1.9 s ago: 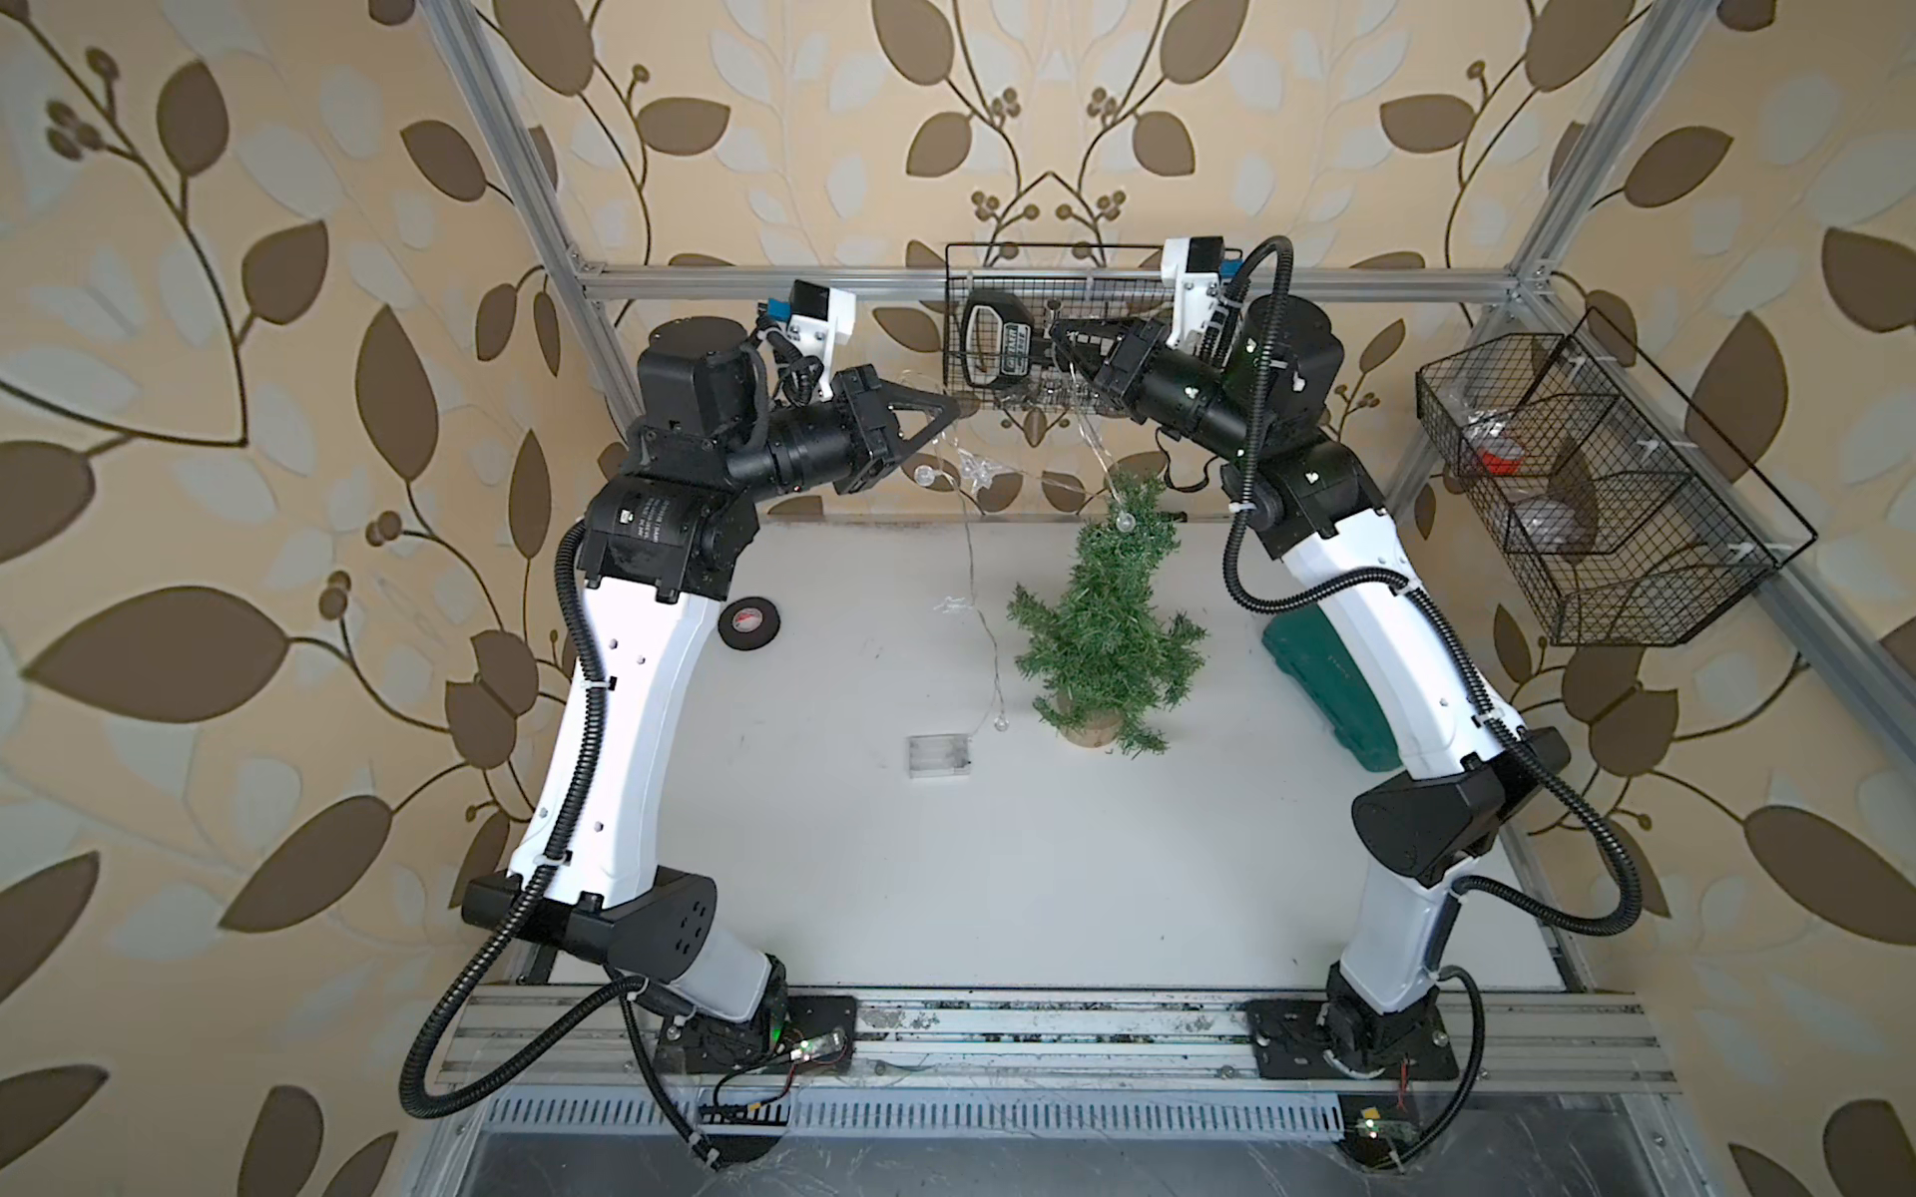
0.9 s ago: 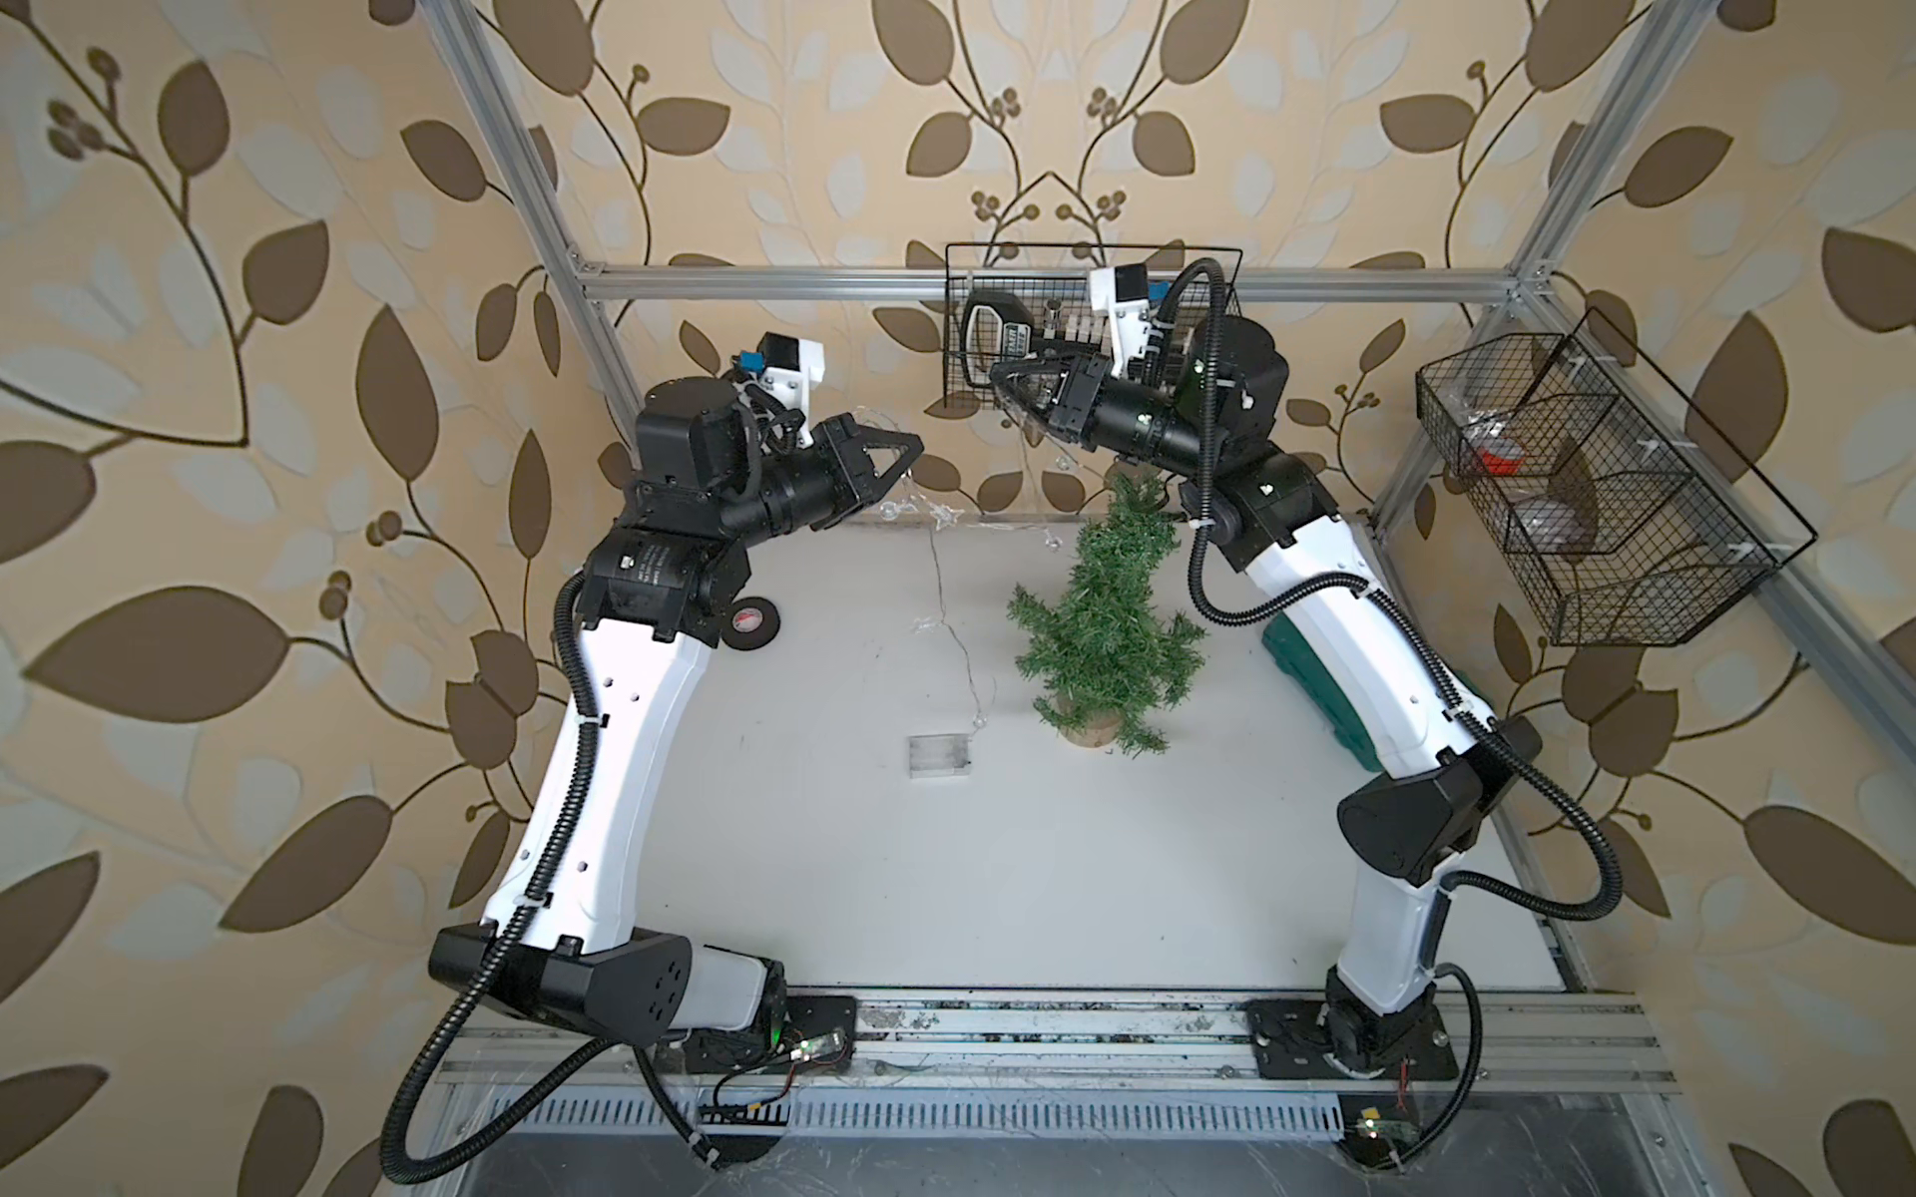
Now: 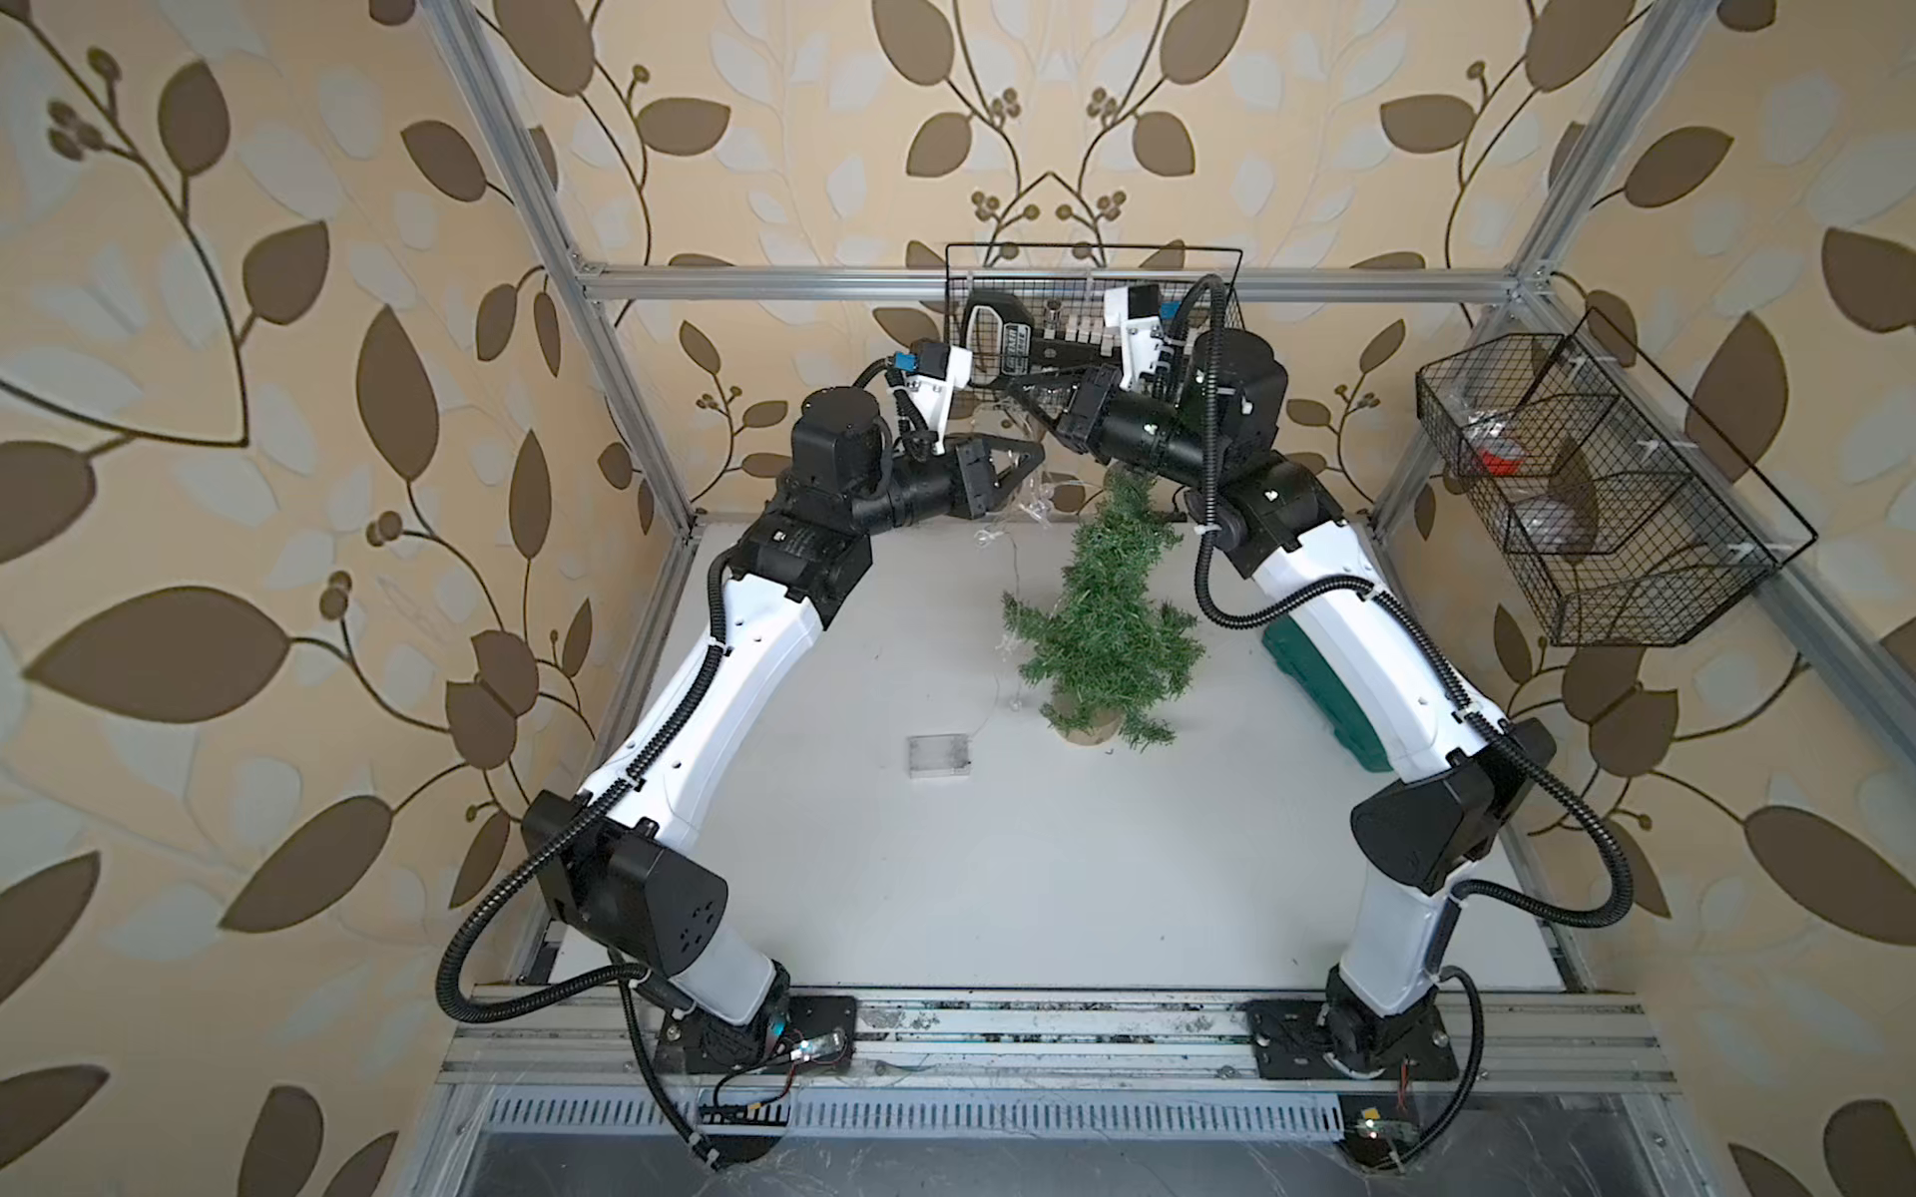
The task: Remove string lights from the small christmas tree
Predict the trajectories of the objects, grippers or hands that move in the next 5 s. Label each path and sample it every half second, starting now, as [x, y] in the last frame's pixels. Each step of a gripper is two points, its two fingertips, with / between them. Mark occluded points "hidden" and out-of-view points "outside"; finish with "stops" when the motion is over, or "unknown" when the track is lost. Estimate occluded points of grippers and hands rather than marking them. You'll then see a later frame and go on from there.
clear string lights with battery box: [1003, 584] [1006, 581] [1012, 568] [1018, 563] [1020, 562] [1010, 556] [974, 532] [962, 589] [939, 670] [921, 675] [910, 623]
robot's left gripper: [1036, 450]/[1043, 451] [1050, 450]/[1058, 450] [1054, 425]/[1063, 426] [1068, 418]/[1079, 419] [1069, 413]/[1070, 413] [1047, 407]/[1049, 406] [959, 324]/[961, 324] [920, 434]/[921, 433] [896, 575]/[897, 574] [857, 598]/[859, 597] [866, 438]/[868, 437]
robot's right gripper: [1014, 381]/[1014, 382] [1017, 378]/[1018, 379] [1038, 362]/[1039, 363] [1038, 366]/[1038, 367] [1053, 374]/[1054, 376] [1118, 343]/[1130, 367] [1225, 477]/[1241, 505] [1216, 582]/[1237, 607] [1210, 606]/[1232, 631] [1207, 630]/[1229, 655] [1211, 628]/[1234, 653]

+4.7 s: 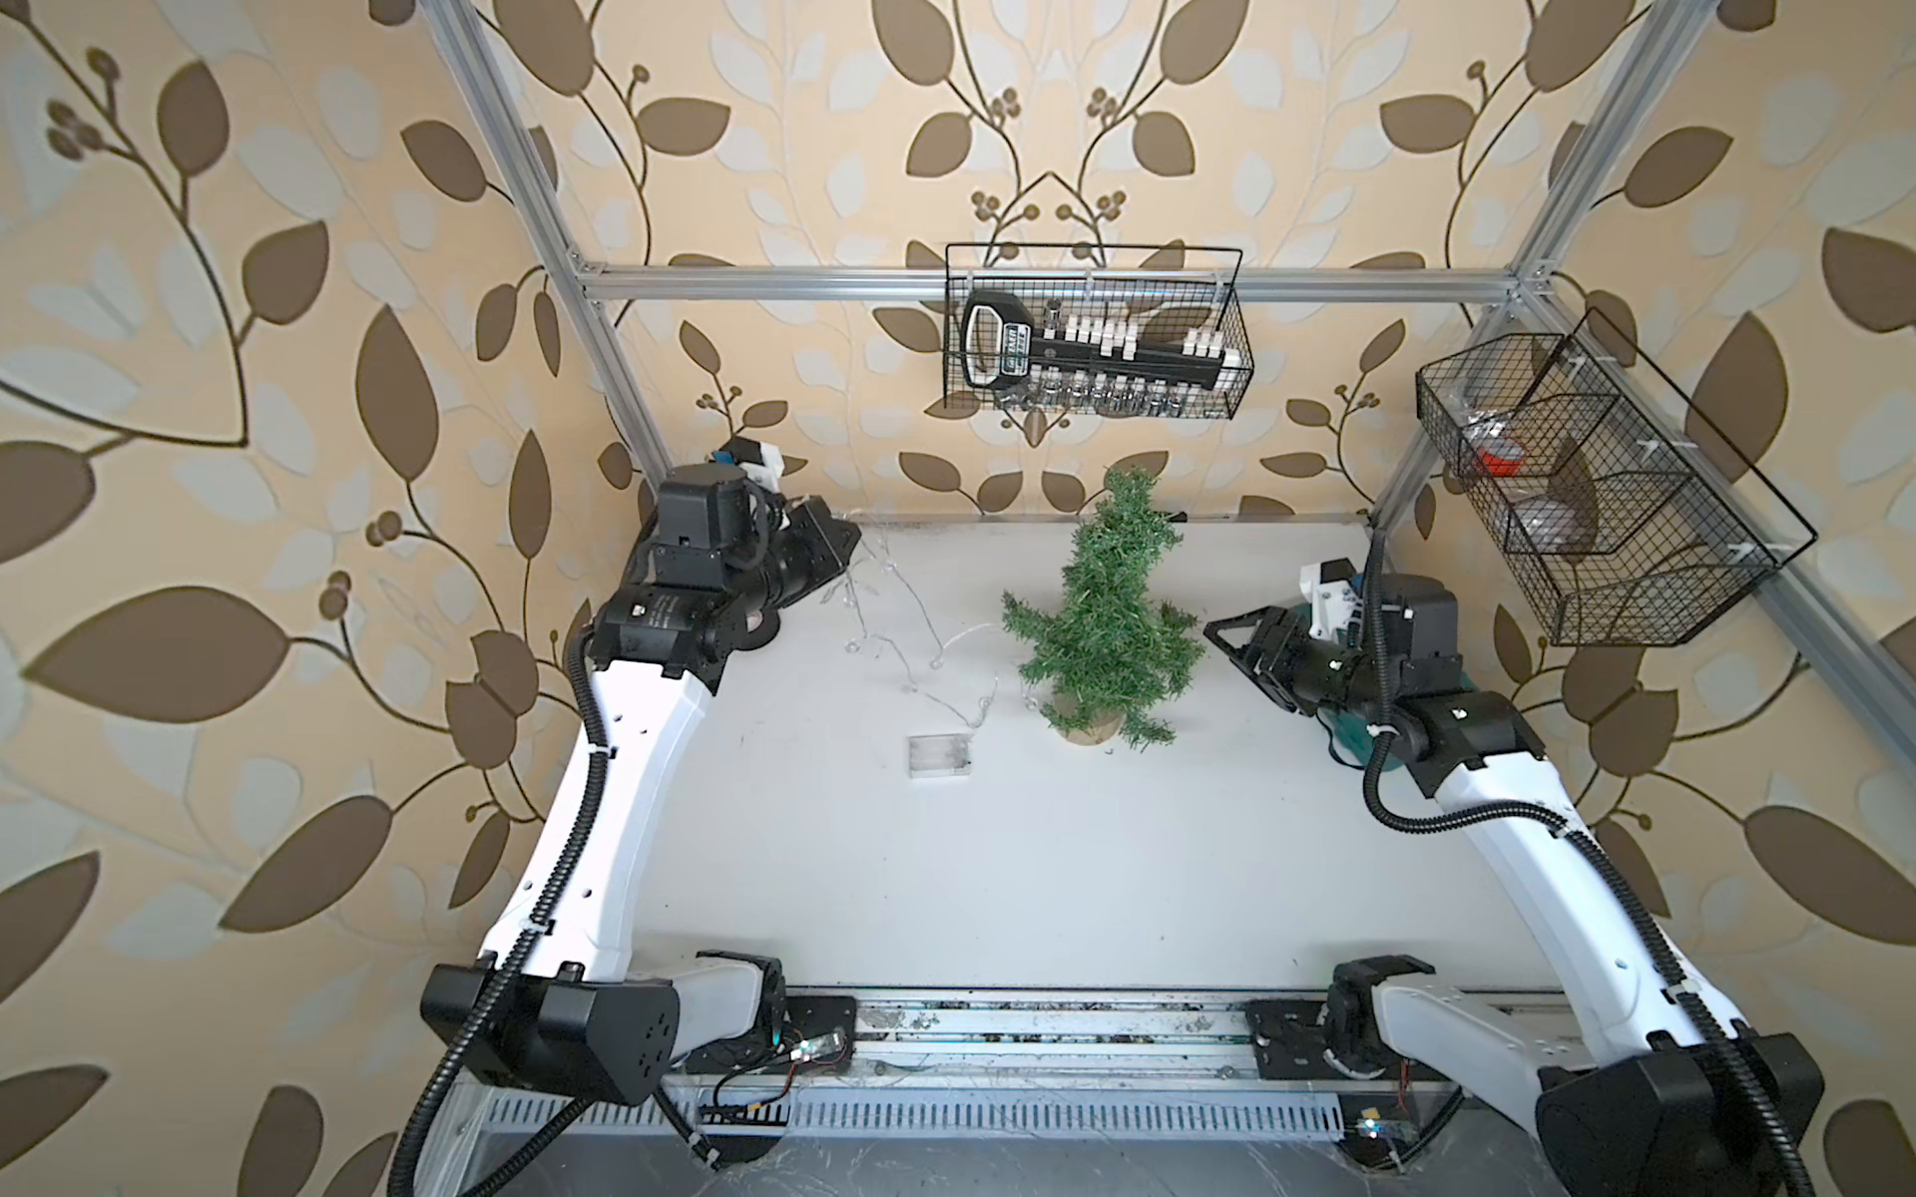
clear string lights with battery box: [916, 655] [907, 601] [881, 596] [846, 618] [832, 602] [864, 671] [898, 746] [911, 771] stops
robot's left gripper: [856, 532]/[858, 531] [865, 402]/[867, 401] [818, 435]/[819, 433] [771, 479]/[773, 478] [755, 396]/[757, 395] [826, 515]/[827, 514] [907, 665]/[908, 664] [883, 743]/[899, 735] [918, 770]/[939, 763] [984, 797]/[1005, 790] [994, 771]/[1012, 765]
robot's right gripper: [1208, 629]/[1230, 654] [1212, 628]/[1235, 652] [1215, 628]/[1238, 653] [1218, 627]/[1240, 651] [1222, 625]/[1244, 649] [1222, 636]/[1242, 660] [1214, 670]/[1233, 695] [1205, 721]/[1226, 746] [1200, 746]/[1223, 771] [1200, 771]/[1225, 797] [1201, 772]/[1226, 797]

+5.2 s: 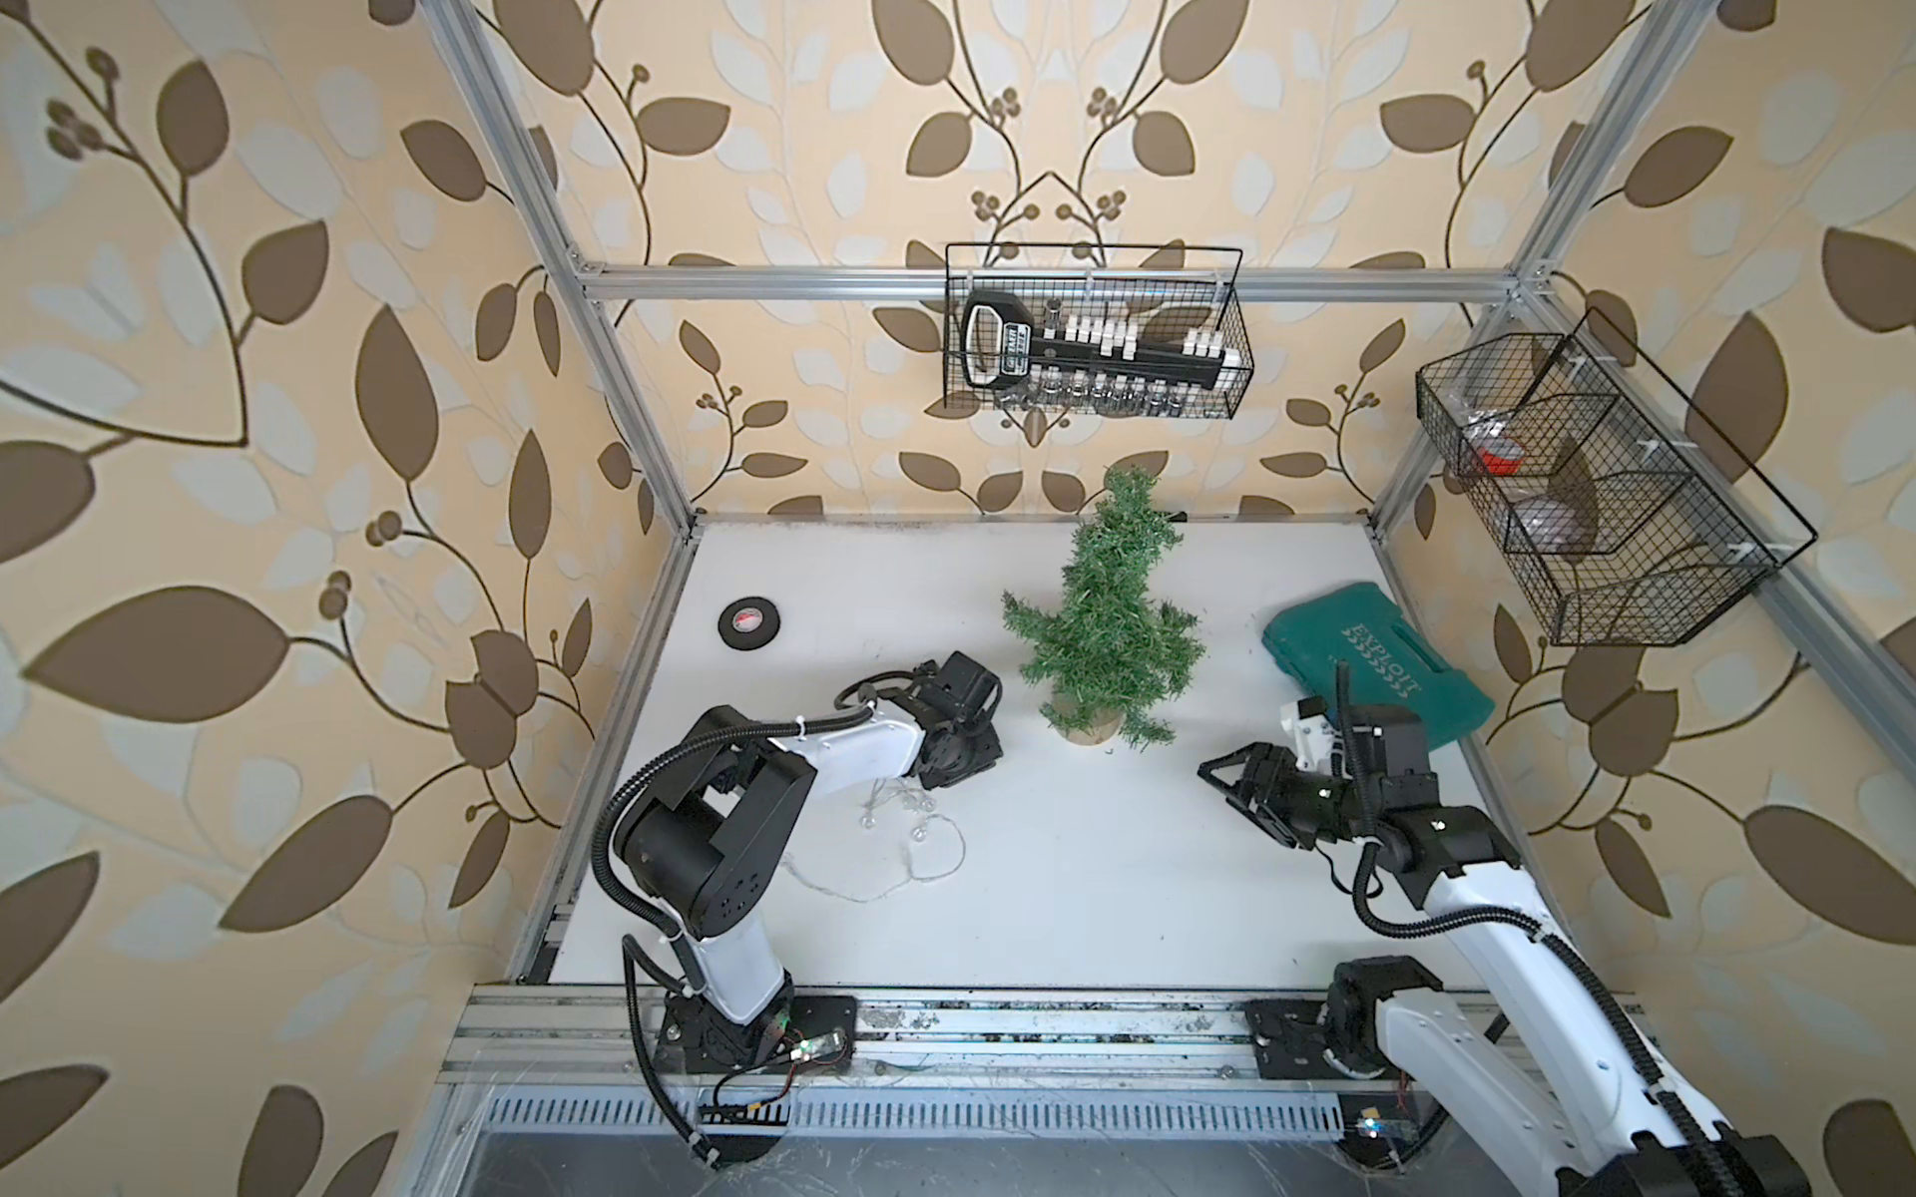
clear string lights with battery box: [901, 784] [862, 781] [862, 769] stops
robot's left gripper: [965, 762]/[983, 754] [897, 752]/[915, 742] [913, 836]/[936, 827] [882, 910]/[904, 897] [896, 831]/[918, 817] [903, 767]/[925, 756] [886, 769]/[952, 737] [870, 772]/[942, 741] [862, 790]/[934, 757] stops
robot's right gripper: [1201, 771]/[1226, 797] [1200, 770]/[1225, 796] [1200, 769]/[1225, 794] [1197, 768]/[1222, 793] [1197, 767]/[1222, 793] [1200, 764]/[1226, 790] [1236, 696]/[1302, 724] [1288, 637]/[1372, 662] [1317, 682]/[1403, 708] [1293, 678]/[1375, 697] [1276, 675]/[1353, 692]

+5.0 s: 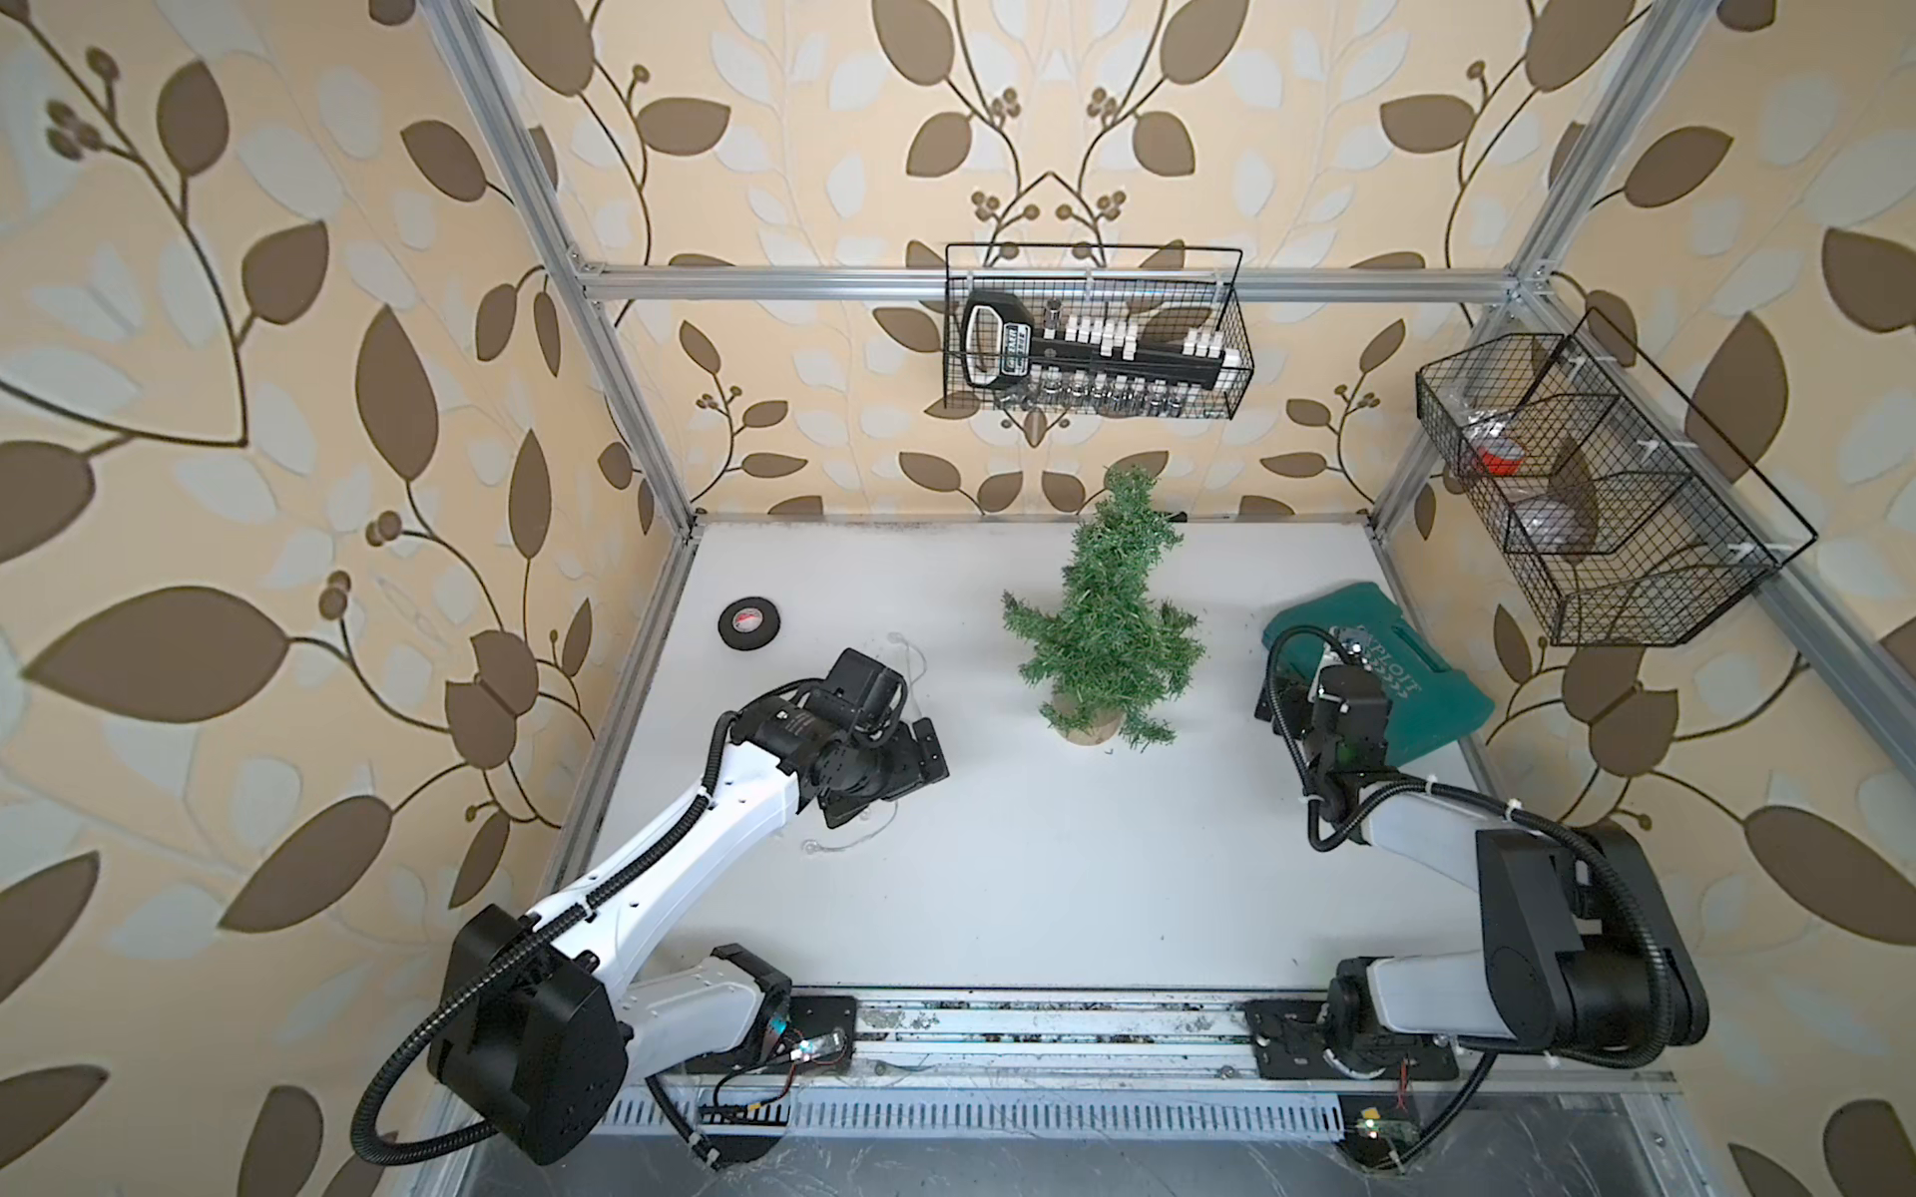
robot's left gripper: [871, 799]/[942, 766] [871, 803]/[944, 773] [881, 791]/[953, 762] [872, 758]/[946, 736] [812, 701]/[888, 709] [801, 716]/[873, 729] [779, 695]/[852, 696] stops
robot's right gripper: [1276, 675]/[1353, 692] [1255, 670]/[1329, 680] stops

